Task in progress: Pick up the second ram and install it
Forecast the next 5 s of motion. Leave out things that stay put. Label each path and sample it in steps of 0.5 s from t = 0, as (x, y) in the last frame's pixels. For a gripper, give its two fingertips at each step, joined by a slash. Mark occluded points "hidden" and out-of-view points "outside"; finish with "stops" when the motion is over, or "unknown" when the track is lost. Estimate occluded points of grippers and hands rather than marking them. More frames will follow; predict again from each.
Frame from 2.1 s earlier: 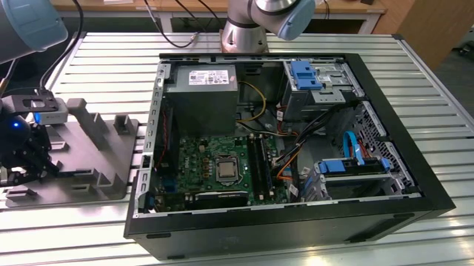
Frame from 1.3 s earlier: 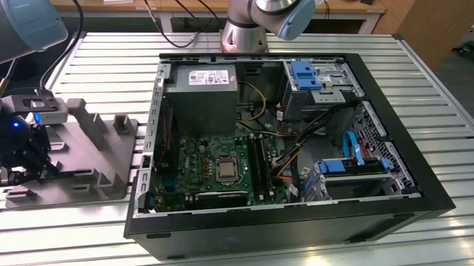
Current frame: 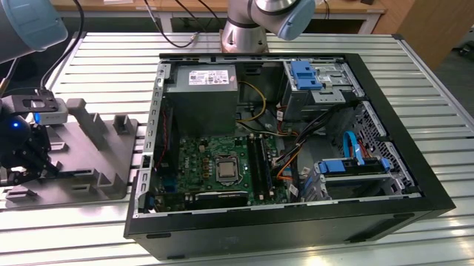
dark RAM stick: (55, 175) (54, 175) (54, 174) (54, 174) (52, 172) (50, 170) (47, 167) (45, 165) (41, 162) (38, 159) (35, 156)
gripper: (58, 179)/(58, 179) (58, 178)/(57, 179) (58, 178)/(57, 179) (57, 178)/(57, 179) (56, 177)/(55, 177) (53, 174)/(53, 175) (49, 172)/(49, 172) (46, 169)/(45, 170) (42, 166)/(42, 167) (38, 163)/(38, 164) (35, 161)/(35, 161)

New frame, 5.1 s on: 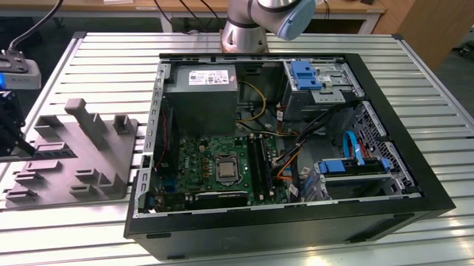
dark RAM stick: (34, 155) (30, 151) (26, 147) (20, 143) (14, 137) (9, 132) (4, 127) (2, 124) (1, 122) (0, 118) (0, 112)
gripper: (34, 160)/(34, 161) (30, 157)/(30, 157) (25, 153)/(25, 153) (18, 148)/(18, 148) (12, 142)/(11, 143) (4, 137)/(4, 137) outside outside outside outside outside

